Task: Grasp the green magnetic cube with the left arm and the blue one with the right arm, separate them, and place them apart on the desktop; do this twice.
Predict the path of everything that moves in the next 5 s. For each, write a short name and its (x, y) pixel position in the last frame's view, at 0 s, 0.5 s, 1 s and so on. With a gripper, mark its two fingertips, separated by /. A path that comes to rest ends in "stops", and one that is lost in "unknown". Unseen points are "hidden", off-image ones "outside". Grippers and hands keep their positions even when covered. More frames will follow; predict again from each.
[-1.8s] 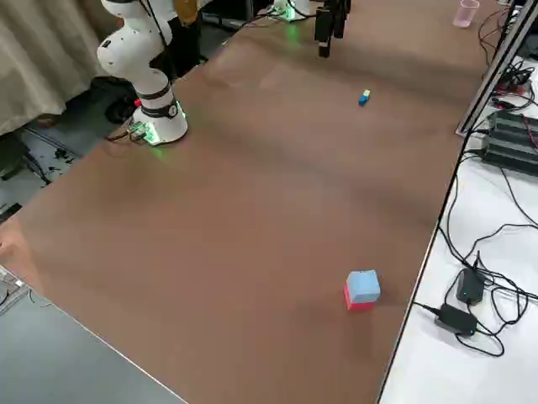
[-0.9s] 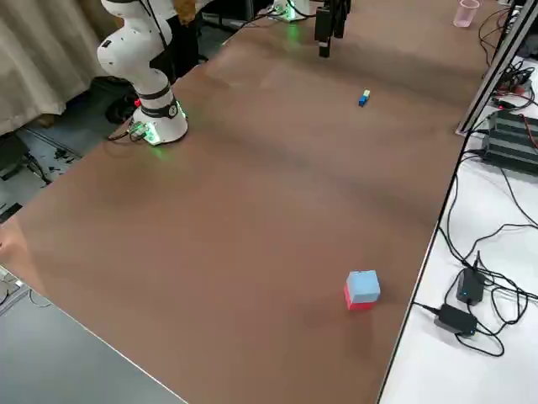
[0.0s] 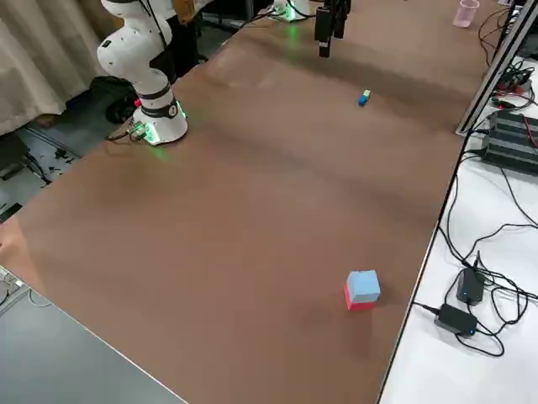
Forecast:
left gripper: (324, 56)/(339, 37) (328, 49)/(349, 33) (334, 57)/(356, 47) (340, 69)/(363, 67) (346, 82)/(370, 86) (350, 87)/(372, 92) (353, 93)/(374, 99) (356, 97)/(373, 101) (358, 99)/(370, 103) stops
right gripper: outside (364, 28)/(383, 38) (364, 44)/(383, 52) (363, 63)/(382, 70) (363, 83)/(381, 88) (362, 87)/(379, 92) (361, 91)/(378, 95) (361, 92)/(375, 96) (363, 92)/(372, 96) (364, 91)/(372, 94) (368, 90)/(375, 93)

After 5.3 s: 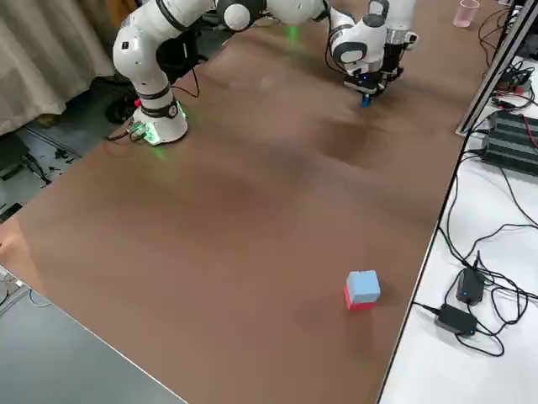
small green cube: hidden (410, 71) (411, 78) (411, 85) stops
right gripper: (372, 89)/(379, 92) (407, 70)/(414, 72) (396, 72)/(406, 74) (384, 73)/(397, 77) (377, 79)/(390, 83) (372, 86)/(383, 90) (367, 94)/(377, 97) (366, 95)/(375, 98) (366, 95)/(375, 98) (366, 95)/(374, 98) (366, 86)/(373, 88)

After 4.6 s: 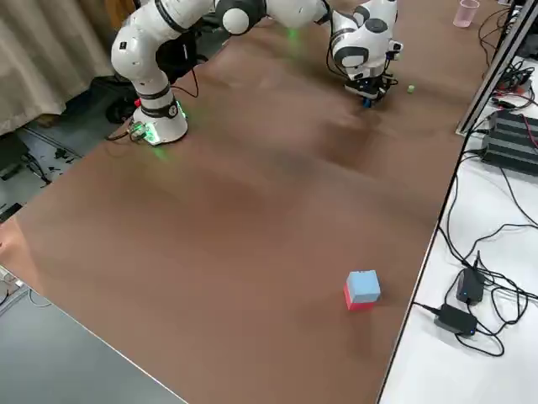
left gripper: (363, 102)/(372, 104) (362, 102)/(373, 105) (361, 102)/(375, 105) (361, 102)/(377, 106) (357, 106)/(376, 110) (354, 110)/(376, 114) (351, 112)/(376, 117) stops
right gripper: (367, 95)/(374, 98) (365, 84)/(373, 86) (364, 72)/(372, 75) (363, 61)/(371, 63) (333, 50)/(340, 52) (303, 39)/(310, 41) (294, 33)/(303, 36) (318, 34)/(331, 39) (341, 35)/(359, 42) (354, 51)/(373, 59) (360, 78)/(378, 84)

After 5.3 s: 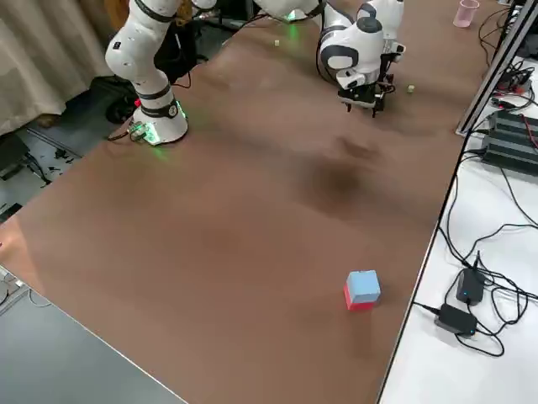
small blue cube: hidden hidden hidden hidden (370, 100) (371, 99) (371, 98) (371, 96) (371, 95) (371, 94) (359, 98)
small blue cube: hidden hidden hidden hidden (368, 103) (369, 102) (369, 100) (365, 100) (356, 102) (347, 103) (322, 96)
left gripper: (349, 112)/(373, 117) (349, 110)/(373, 116) (349, 107)/(373, 114) (347, 99)/(370, 106) (346, 94)/(368, 100) (351, 96)/(370, 101) (355, 97)/(371, 101) (356, 100)/(369, 103) (349, 103)/(360, 105) (343, 106)/(351, 107) (319, 100)/(325, 99)
right gripper: (363, 94)/(381, 99) (363, 96)/(379, 101) (363, 98)/(378, 102) (365, 98)/(376, 101) (367, 98)/(375, 101) (367, 97)/(375, 100) (368, 96)/(376, 98) (368, 95)/(376, 97) (368, 94)/(375, 96) (367, 94)/(375, 95) (355, 97)/(363, 99)

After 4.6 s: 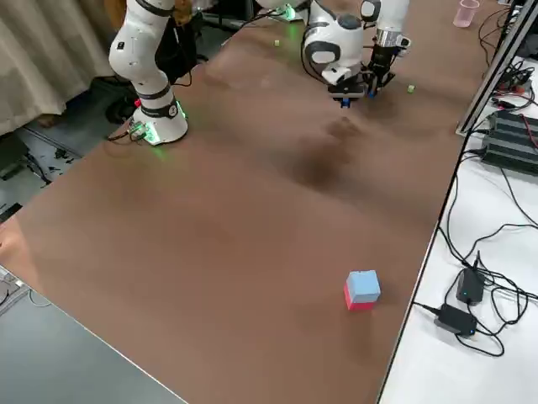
small blue cube: (371, 94) (355, 99) (340, 103) (336, 106) (334, 108) (334, 109) (334, 109) (336, 107) (339, 106) (341, 105) (362, 107)
small blue cube: (346, 104) (316, 95) (287, 86) (274, 89) (266, 95) stops
left gripper: (341, 107)/(349, 108) (313, 98)/(319, 97) (285, 89)/(290, 86) (272, 91)/(278, 87) (264, 95)/(270, 91) (286, 96)/(294, 89) (315, 97)/(326, 85) (323, 100)/(333, 91) (331, 104)/(339, 97) (340, 108)/(346, 103) (362, 109)/(366, 104)
right gripper: (367, 93)/(375, 95) (352, 98)/(360, 100) (337, 102)/(344, 104) (348, 79)/(361, 83) (366, 50)/(387, 55) outside outside outside outside outside outside

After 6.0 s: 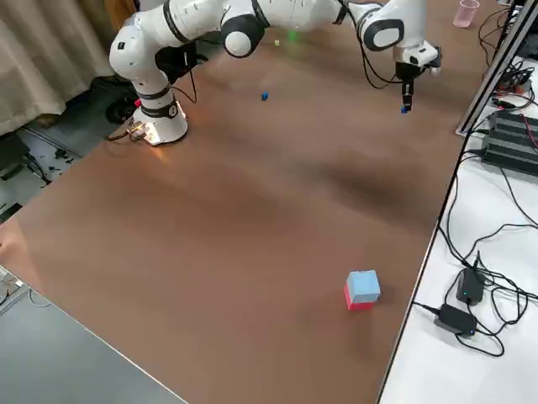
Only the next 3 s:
small blue cube: (404, 109) (401, 135) (400, 140) stops
left gripper: (406, 111)/(408, 105) (407, 116)/(408, 106) (404, 95)/(407, 81) (375, 75)/(383, 60) (329, 62)/(343, 45) (312, 61)/(329, 43) (315, 67)/(330, 48)

